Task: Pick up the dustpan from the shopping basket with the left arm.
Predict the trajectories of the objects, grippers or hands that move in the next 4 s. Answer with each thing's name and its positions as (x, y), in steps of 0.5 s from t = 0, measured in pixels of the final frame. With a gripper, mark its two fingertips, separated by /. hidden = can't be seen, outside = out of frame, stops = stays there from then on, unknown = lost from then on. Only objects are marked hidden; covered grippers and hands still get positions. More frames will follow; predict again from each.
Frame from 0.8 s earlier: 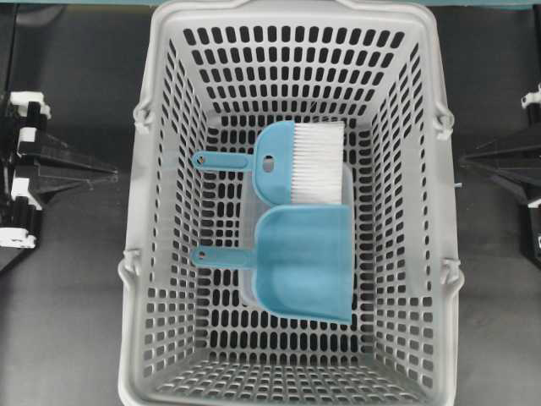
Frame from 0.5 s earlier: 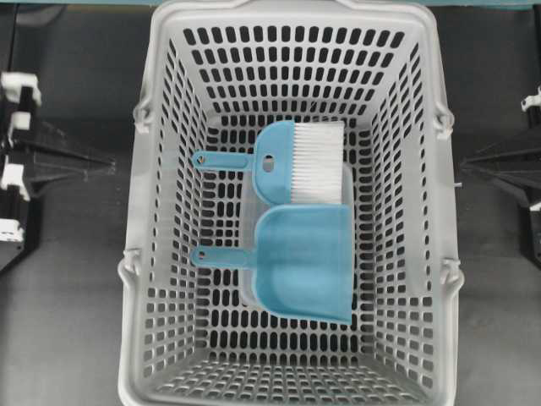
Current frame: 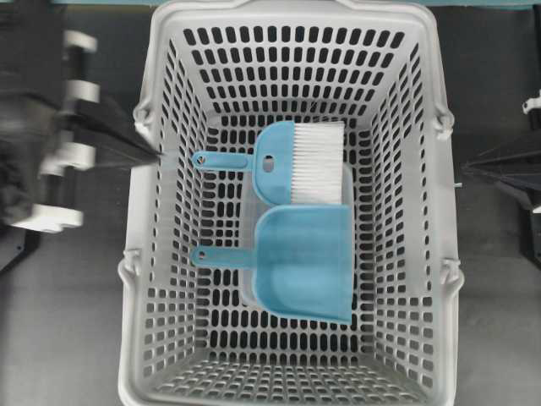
blue dustpan: (290, 261) (290, 261) (290, 261) (288, 262) (286, 261) (313, 214) (324, 180) (322, 180) (319, 183)
robot's left gripper: (182, 148)/(181, 156) (264, 196)/(262, 224) (263, 219)/(256, 282) (252, 227)/(249, 283) (245, 247)/(244, 271) (275, 200)/(275, 232) (273, 174)/(274, 205) stops
robot's right gripper: (491, 176)/(489, 162) (489, 180)/(488, 166) (489, 181)/(488, 167) (487, 183)/(486, 169) (495, 180)/(494, 167) (502, 179)/(500, 165) (503, 185)/(501, 171) stops

